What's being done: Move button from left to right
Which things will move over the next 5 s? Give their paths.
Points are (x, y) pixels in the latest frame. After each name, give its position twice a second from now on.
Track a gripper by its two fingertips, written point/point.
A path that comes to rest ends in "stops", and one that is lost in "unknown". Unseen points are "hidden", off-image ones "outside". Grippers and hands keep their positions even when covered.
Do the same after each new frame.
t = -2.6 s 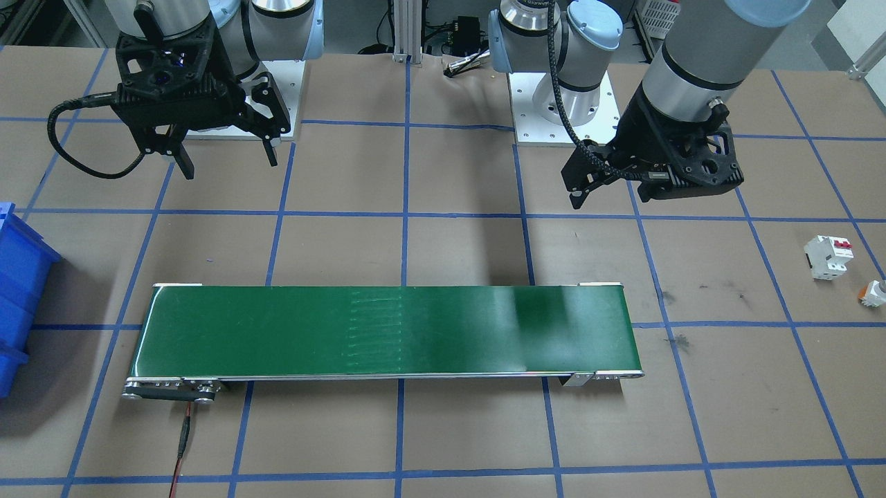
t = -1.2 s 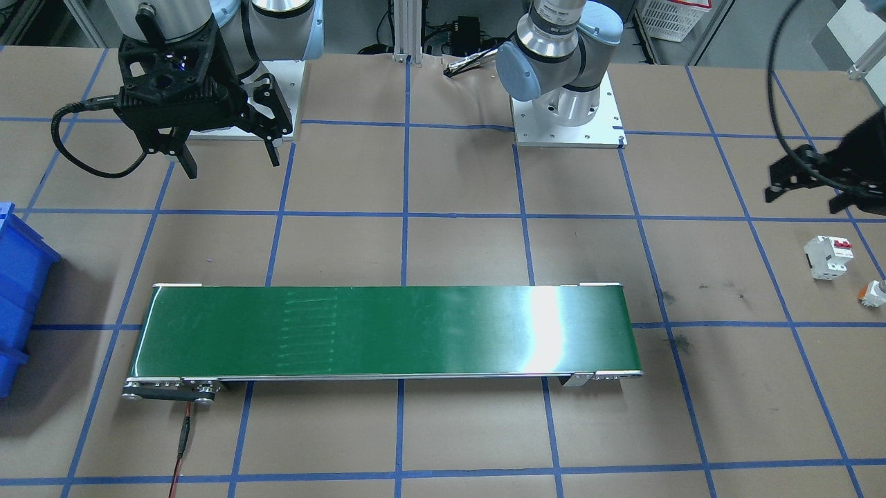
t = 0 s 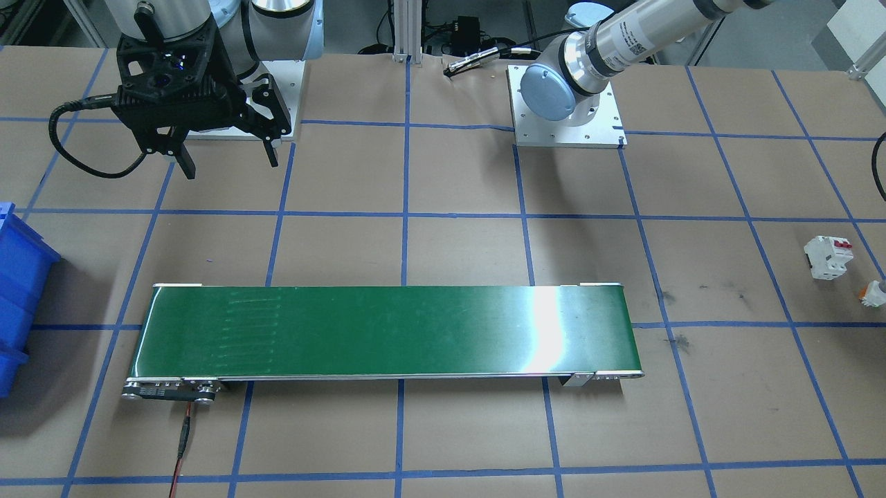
white push button with green cap: (872, 293) (872, 293) (872, 293) (875, 292) (879, 289) (884, 286) (851, 281) (797, 282) (715, 294) (633, 306) (597, 309)
robot's left gripper: outside outside outside/(876, 283) outside/(885, 291) outside outside outside (813, 276)/(798, 272) (710, 290)/(696, 290) (627, 301)/(614, 302) (614, 308)/(601, 307)

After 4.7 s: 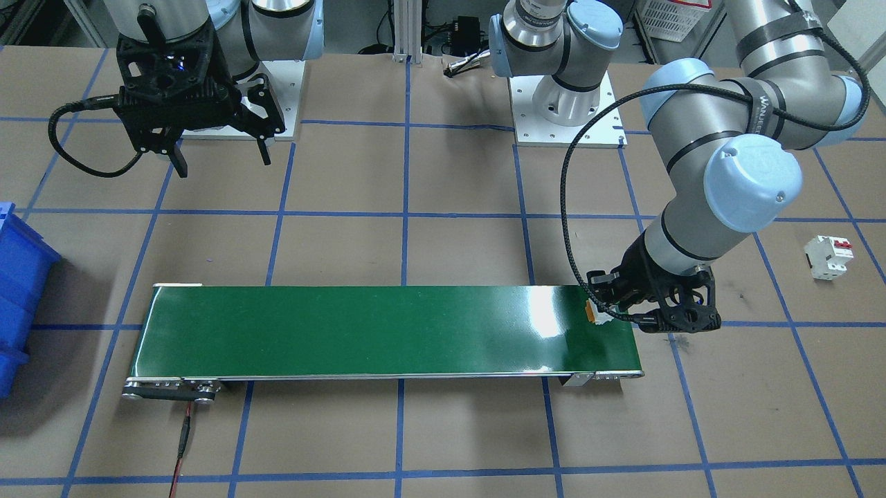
white push button with green cap: (599, 311) (596, 308) (591, 309) (586, 312) (581, 314) (563, 316) (543, 317) (518, 317) (496, 317) (474, 317) (453, 317)
robot's left gripper: (617, 306)/(603, 307) (611, 306)/(598, 302) (609, 307)/(600, 296) (600, 311)/(596, 296) (594, 329)/(585, 285) (594, 335)/(583, 282) (594, 335)/(583, 282) (599, 333)/(582, 281) (605, 315)/(570, 271) (615, 295)/(564, 268) (633, 288)/(574, 283)
robot's right gripper: (264, 162)/(187, 173) (264, 157)/(187, 168) (269, 148)/(195, 160) (267, 150)/(193, 162) (263, 155)/(187, 166) (261, 157)/(184, 168) (259, 159)/(182, 171) (264, 173)/(188, 187) (263, 204)/(188, 218) (289, 247)/(221, 264) (319, 275)/(259, 294)

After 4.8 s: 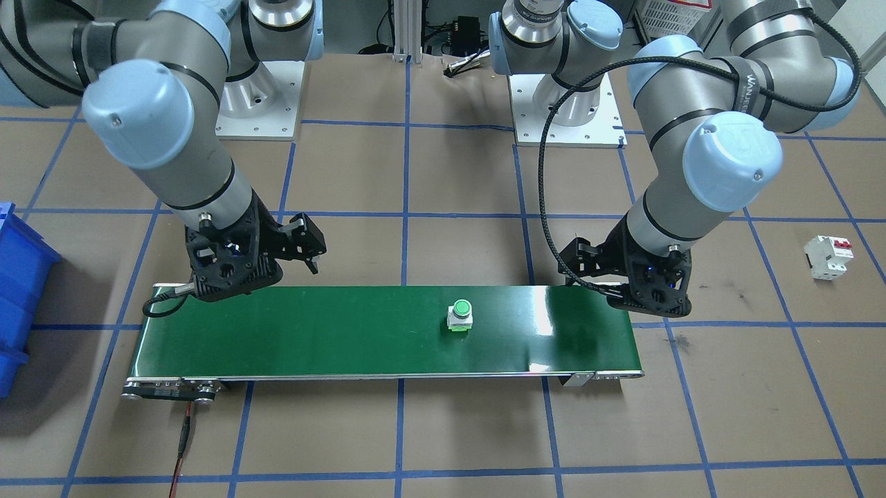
white push button with green cap: (460, 317) (440, 317) (420, 317) (394, 317) (370, 317) (347, 317) (325, 317) (303, 317) (280, 319) (251, 328) (233, 333)
robot's left gripper: (628, 290)/(570, 280) (641, 278)/(580, 277) (638, 262)/(572, 264) stops
robot's right gripper: (311, 267)/(248, 286) (337, 284)/(279, 304) (328, 295)/(271, 312) (282, 312)/(222, 324) (269, 319)/(211, 329) (290, 320)/(236, 331) (311, 318)/(261, 329) (313, 318)/(264, 328) (285, 319)/(283, 319) (265, 321)/(265, 321) (214, 335)/(214, 335)

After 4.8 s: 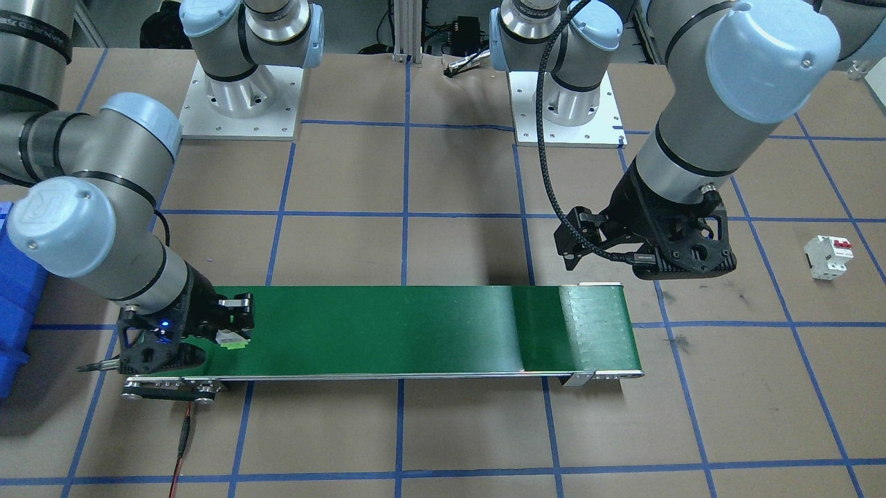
robot's right gripper: (240, 333)/(240, 333) (108, 315)/(108, 315) outside outside outside outside outside outside outside outside outside

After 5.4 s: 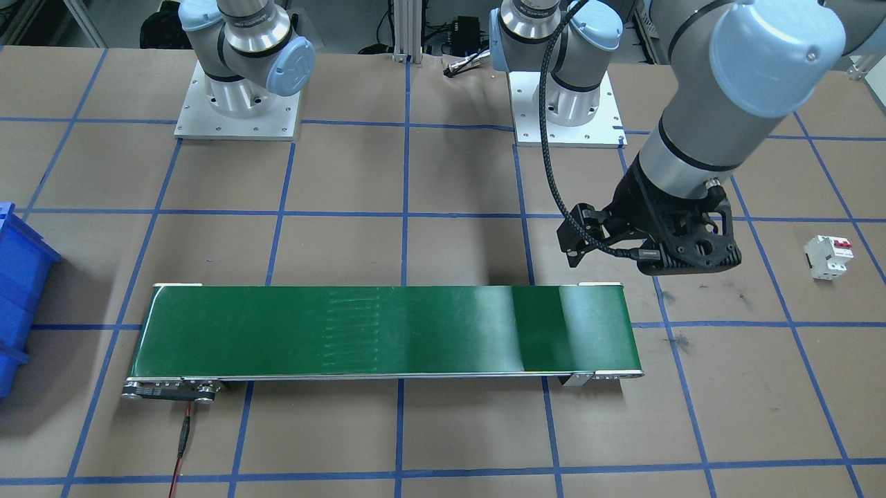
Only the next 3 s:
robot's left gripper: (642, 257)/(575, 260) (659, 240)/(590, 246) (659, 218)/(590, 224) (649, 209)/(582, 214) (641, 216)/(575, 220) (634, 220)/(569, 222) (633, 219)/(568, 221)
robot's right gripper: outside (133, 193)/(58, 191) (252, 170)/(178, 170) (261, 169)/(188, 171) stops

